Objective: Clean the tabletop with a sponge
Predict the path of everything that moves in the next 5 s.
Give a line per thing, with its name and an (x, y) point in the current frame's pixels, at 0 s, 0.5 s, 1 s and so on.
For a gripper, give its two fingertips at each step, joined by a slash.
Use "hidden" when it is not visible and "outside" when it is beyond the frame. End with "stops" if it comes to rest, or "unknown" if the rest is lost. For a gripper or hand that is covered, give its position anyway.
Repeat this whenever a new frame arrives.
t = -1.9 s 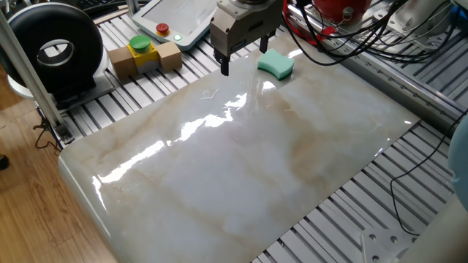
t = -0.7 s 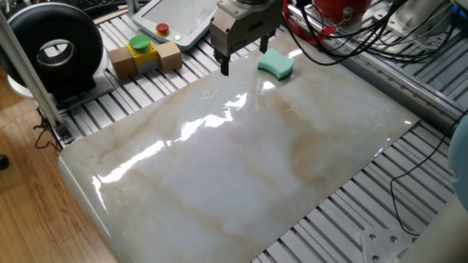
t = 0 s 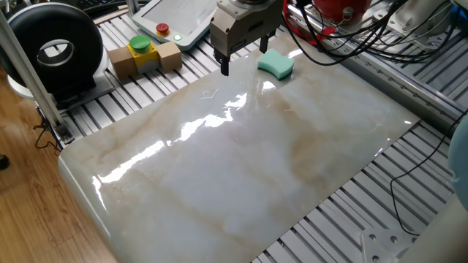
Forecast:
gripper: (226, 71)/(263, 50) (226, 71)/(263, 50) (245, 59)/(248, 58) stops

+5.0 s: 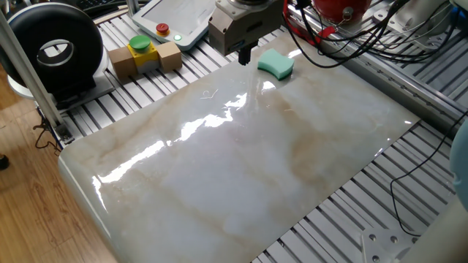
gripper: (244, 61)/(247, 59) (247, 61)/(249, 60) (245, 62)/(248, 61) (246, 62)/(249, 60) (245, 63)/(247, 62) (228, 66)/(231, 65) (228, 51)/(230, 50) (237, 34)/(239, 33) (244, 30)/(246, 29) (246, 32)/(247, 31) (244, 37)/(245, 35)

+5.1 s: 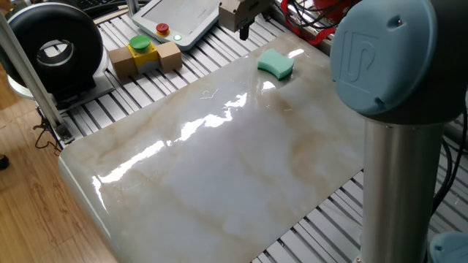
gripper: (243, 38)/(245, 36) (239, 43)/(241, 42) (236, 47)/(237, 46) (241, 47)/(243, 45) (245, 45)/(247, 44) (244, 41)/(246, 40) (239, 51)/(241, 50) (251, 44)/(252, 42) (268, 43)/(269, 42) (274, 51)/(275, 49) (270, 52)/(272, 51)

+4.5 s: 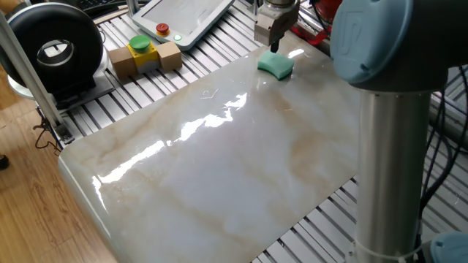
gripper: (274, 50)/(275, 49) (271, 52)/(272, 51) (266, 52)/(268, 51) (264, 54)/(266, 53) (265, 56)/(267, 55) (270, 55)/(272, 54) (272, 55)/(273, 54) (271, 54)/(273, 53) (269, 57)/(270, 56) (266, 58)/(267, 57) (269, 55)/(270, 53)

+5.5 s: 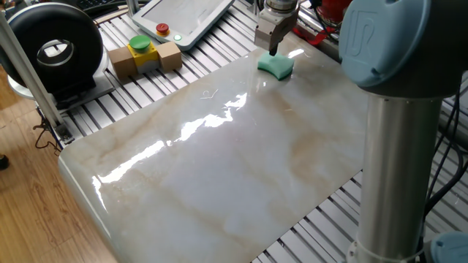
gripper: (273, 53)/(274, 52) (275, 53)/(276, 52) (272, 54)/(276, 51) (264, 62)/(282, 47) (266, 66)/(284, 48) (268, 67)/(283, 53) stops

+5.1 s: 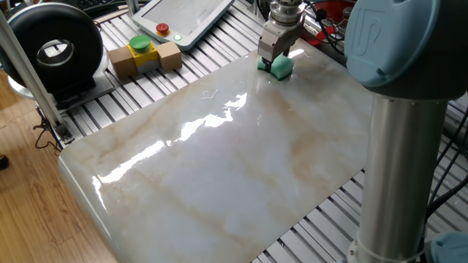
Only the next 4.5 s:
gripper: (268, 69)/(286, 55) (270, 68)/(283, 57) (270, 68)/(283, 57) (273, 66)/(282, 58) (276, 62)/(278, 61) (275, 61)/(276, 60) (274, 61)/(276, 60) (274, 60)/(276, 59) (272, 60)/(274, 59) (271, 62)/(273, 61)

